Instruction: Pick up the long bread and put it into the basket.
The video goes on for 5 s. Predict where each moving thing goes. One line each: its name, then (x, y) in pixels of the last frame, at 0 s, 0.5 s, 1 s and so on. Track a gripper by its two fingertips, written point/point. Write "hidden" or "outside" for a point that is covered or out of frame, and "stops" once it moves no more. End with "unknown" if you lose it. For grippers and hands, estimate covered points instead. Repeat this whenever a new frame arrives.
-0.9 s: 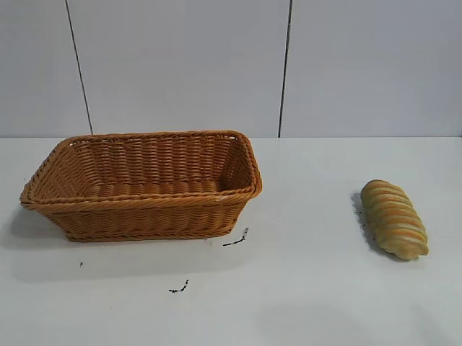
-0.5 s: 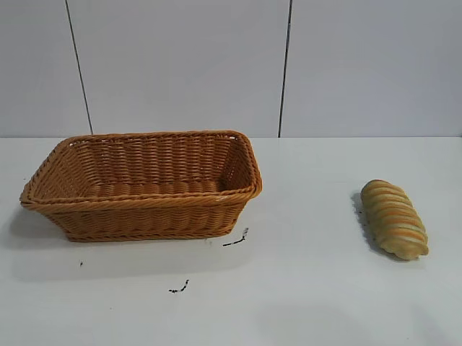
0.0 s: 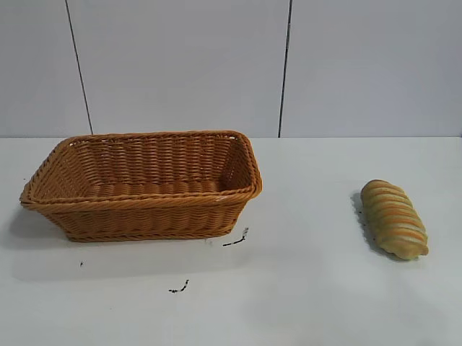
long striped bread: (394, 219) (394, 219) (394, 219) (394, 219) (396, 216) (402, 176) (379, 70) (271, 66) (163, 75) (143, 125) (132, 163)
black robot gripper: outside outside outside (369, 199)/(442, 204) (369, 220)/(430, 222) (392, 177)/(421, 172) (369, 73)/(400, 66) (264, 71)/(291, 62) (161, 87)/(180, 75) (147, 139)/(161, 128) (137, 172)/(152, 159)

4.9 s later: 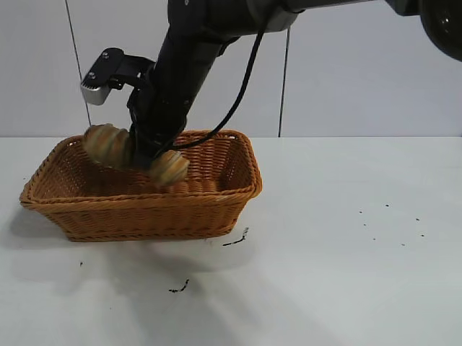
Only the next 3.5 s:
long striped bread: (136, 155) (122, 188) (119, 195) stops
black robot gripper: (140, 169)/(153, 156) (126, 181)/(150, 166) (125, 109)/(174, 99) (213, 74)/(270, 70) (333, 73)/(389, 75) (363, 54)/(425, 58) (393, 29)/(461, 32) outside

